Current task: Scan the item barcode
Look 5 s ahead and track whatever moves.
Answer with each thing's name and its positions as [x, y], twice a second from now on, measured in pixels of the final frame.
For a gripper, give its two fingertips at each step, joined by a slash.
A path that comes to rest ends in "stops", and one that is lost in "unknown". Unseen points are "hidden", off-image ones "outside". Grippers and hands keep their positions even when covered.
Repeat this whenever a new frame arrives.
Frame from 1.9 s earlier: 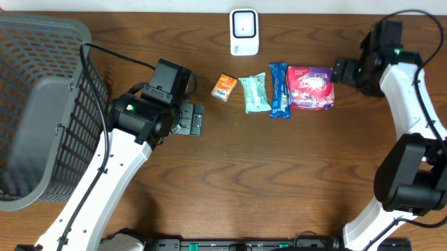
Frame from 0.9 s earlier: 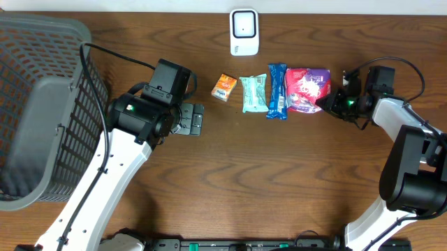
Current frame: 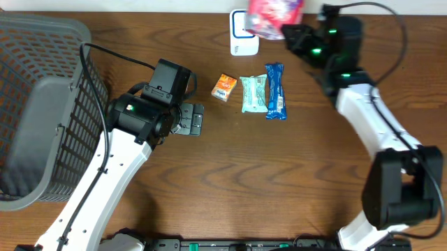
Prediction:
pink and purple package: [275, 14] [244, 9] [317, 45] [389, 81] [420, 98] stops
blue Oreo pack: [276, 91] [276, 91] [276, 91] [276, 91] [276, 91] [276, 91] [276, 91] [276, 91] [276, 91] [294, 92] [316, 92]
robot's right gripper: [278, 29]/[278, 29] [253, 25]/[254, 25] [288, 34]/[288, 34] [404, 73]/[408, 77] [410, 86]/[437, 109] [354, 68]/[374, 79] [299, 88]/[319, 93] [282, 75]/[296, 80] [271, 76]/[285, 81] [277, 88]/[278, 88] [309, 83]/[309, 83]

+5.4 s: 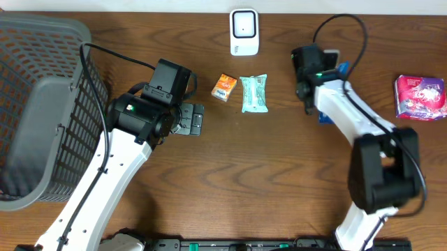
blue Oreo pack: [333, 93] [318, 105] [323, 109] [323, 110] [323, 109] [306, 102] [285, 88] [298, 91] [304, 94] [301, 92] [292, 85]
robot's right gripper: [332, 88]/[332, 88] [288, 97]/[303, 94] [310, 81]/[331, 80] [310, 92]/[325, 93] [320, 106]/[333, 107] [305, 98]/[305, 98] [278, 69]/[278, 69] [300, 94]/[302, 96] [310, 84]/[325, 95] [300, 85]/[316, 93] [305, 93]/[305, 93]

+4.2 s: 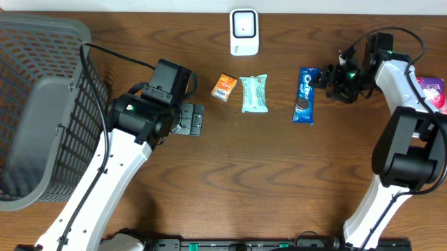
blue Oreo pack: [306, 96] [297, 89] [289, 82] [276, 60] [259, 28] [310, 39] [373, 78] [389, 93] stops
robot's right gripper: [310, 83]/[326, 93] [300, 90]/[317, 98] [289, 88]/[289, 88] [277, 39]/[277, 39] [249, 6]/[249, 6] [293, 27]/[293, 27] [390, 60]/[411, 74] [361, 59]/[384, 71] [262, 75]/[289, 79] [256, 98]/[273, 105] [247, 98]/[262, 106]

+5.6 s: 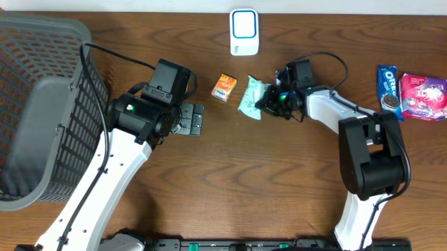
mint green packet: [254, 98] [295, 106] [303, 109] [303, 109] [296, 107] [302, 110] [303, 115] [294, 119] [292, 119] [287, 113] [283, 106]
robot's right gripper: [258, 107]/[258, 107] [308, 106]/[308, 106] [299, 110]/[324, 120] [300, 111]/[321, 125] [296, 115]/[297, 116] [309, 121]/[309, 121] [305, 119]/[305, 119] [289, 115]/[304, 113] [275, 119]/[297, 114] [280, 127]/[299, 124] [294, 119]/[294, 119]

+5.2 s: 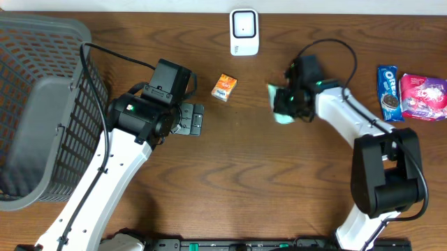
mint green packet: [281, 104] [255, 99] [264, 102] [264, 96] [261, 86] [258, 77] [251, 54] [244, 28] [317, 49] [371, 87] [371, 87]
robot's right gripper: [275, 105]/[275, 106] [252, 95]/[252, 95] [281, 100]/[285, 108] [282, 96]/[293, 105] [263, 105]/[279, 112] [260, 93]/[260, 93] [253, 30]/[253, 30] [243, 33]/[243, 33] [322, 49]/[323, 49] [381, 69]/[401, 83] [312, 59]/[336, 68]

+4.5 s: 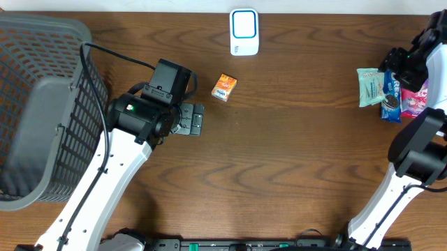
small orange packet: [224, 87] [224, 87] [224, 87] [224, 89] [219, 95] [213, 102] hidden hidden hidden hidden hidden
robot's right gripper: [381, 69]/[401, 83] [312, 59]/[336, 68] [223, 75]/[247, 81] [223, 85]/[238, 92] [224, 96]/[224, 96] [218, 100]/[218, 100] [251, 41]/[251, 41] [261, 18]/[261, 18] [262, 24]/[262, 24] [364, 49]/[364, 49] [389, 72]/[406, 73]

